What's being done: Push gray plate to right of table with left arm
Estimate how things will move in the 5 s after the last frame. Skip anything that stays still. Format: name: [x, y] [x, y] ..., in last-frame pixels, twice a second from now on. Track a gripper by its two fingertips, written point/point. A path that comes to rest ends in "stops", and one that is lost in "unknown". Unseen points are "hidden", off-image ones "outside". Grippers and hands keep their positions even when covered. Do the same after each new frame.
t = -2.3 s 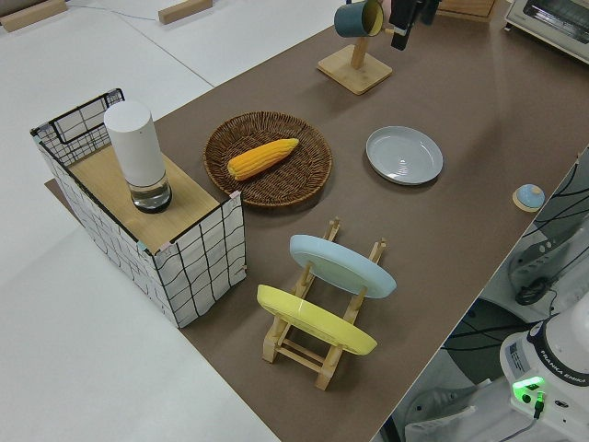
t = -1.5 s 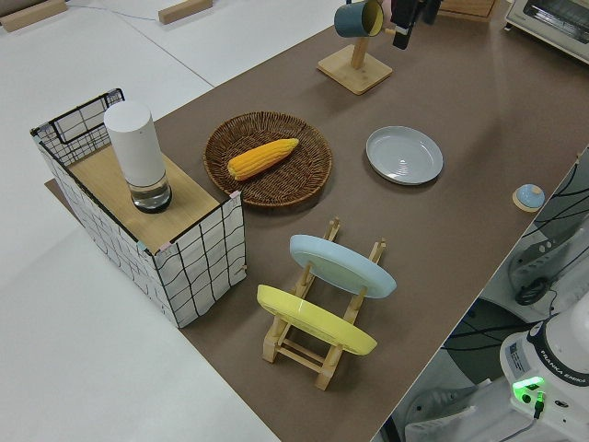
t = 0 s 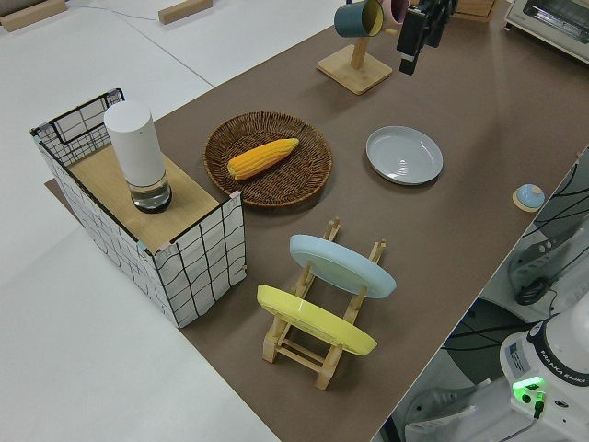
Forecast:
gray plate: [404, 156] [404, 156] [404, 156] [404, 156] [404, 156] [404, 156] [404, 156] [404, 156] [405, 156] [407, 155] [418, 148]
robot's left gripper: [429, 47]/[406, 72] [427, 57]/[404, 82] [416, 88]/[395, 113] [414, 117]/[395, 144] [417, 137]/[399, 164] [407, 152]/[391, 179] [398, 162]/[384, 187] [393, 177]/[388, 186] [392, 179]/[391, 180] [393, 179]/[392, 179] [404, 172]/[404, 173]

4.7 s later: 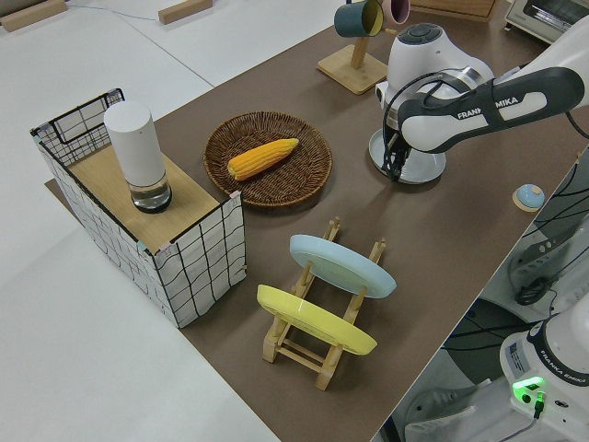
gray plate: [408, 155] [423, 144] [438, 134] [453, 124] [461, 116] [467, 109] [473, 102] [476, 100] [480, 98] stops
robot's left gripper: [395, 177]/[395, 178] [410, 168]/[410, 169] [430, 152]/[430, 153] [448, 144]/[447, 144] [461, 137]/[460, 138] [466, 126]/[466, 127] [470, 121]/[470, 122] [478, 115]/[477, 116] [482, 113]/[481, 116] [483, 99]/[478, 118] [468, 87]/[457, 108]

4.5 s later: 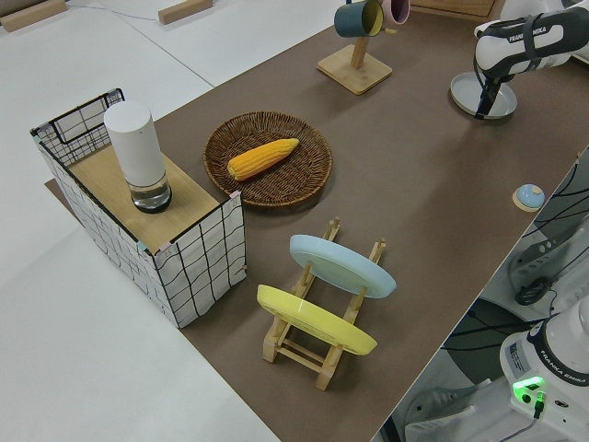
robot's left gripper: [483, 101]/[478, 118] [469, 88]/[458, 109] [445, 84]/[430, 105] [416, 85]/[400, 108] [403, 77]/[386, 101] [396, 71]/[378, 96] [388, 69]/[370, 96] [396, 37]/[375, 63] [399, 34]/[378, 60] stops

